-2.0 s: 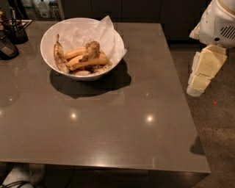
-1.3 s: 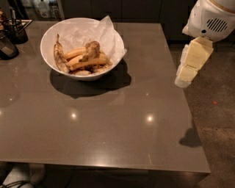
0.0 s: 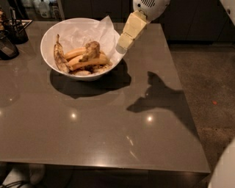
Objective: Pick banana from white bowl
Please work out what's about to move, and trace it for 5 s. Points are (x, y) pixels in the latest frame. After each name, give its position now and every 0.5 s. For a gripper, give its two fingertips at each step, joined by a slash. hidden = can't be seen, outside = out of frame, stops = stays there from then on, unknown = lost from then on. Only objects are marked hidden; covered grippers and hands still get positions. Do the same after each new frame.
robot gripper: (120, 51)/(138, 20) (110, 48)/(139, 30) (106, 45)/(137, 33) (94, 50)/(127, 34) (82, 55)/(117, 35) (74, 58)/(112, 36) (75, 54)/(116, 35) (75, 51)/(120, 34) (76, 51)/(119, 34) (76, 50)/(116, 35) (75, 51)/(113, 35)

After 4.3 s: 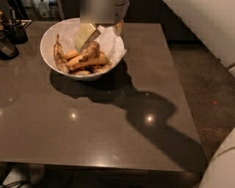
brown-spotted banana: (91, 51) (91, 51) (91, 51) (91, 51) (91, 51) (91, 51) (91, 51) (92, 53) (95, 56) (99, 59) (102, 62)
robot gripper: (78, 50)/(118, 35) (75, 51)/(114, 35) (75, 50)/(111, 36) (76, 50)/(108, 38) (78, 50)/(104, 41) (78, 49)/(104, 42) (78, 51)/(105, 45) (83, 52)/(100, 48) (87, 54)/(100, 50) (90, 57)/(102, 51) (94, 59)/(105, 51)

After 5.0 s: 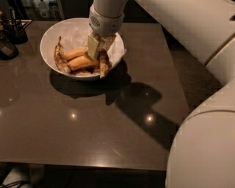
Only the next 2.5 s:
brown-spotted banana: (102, 62) (106, 68) (109, 74) (108, 75) (112, 86) (116, 97)
robot gripper: (94, 59)/(105, 51) (96, 64)/(108, 56) (99, 69)/(111, 61) (97, 71)/(110, 62) (102, 82)/(115, 72) (106, 93)/(121, 83)

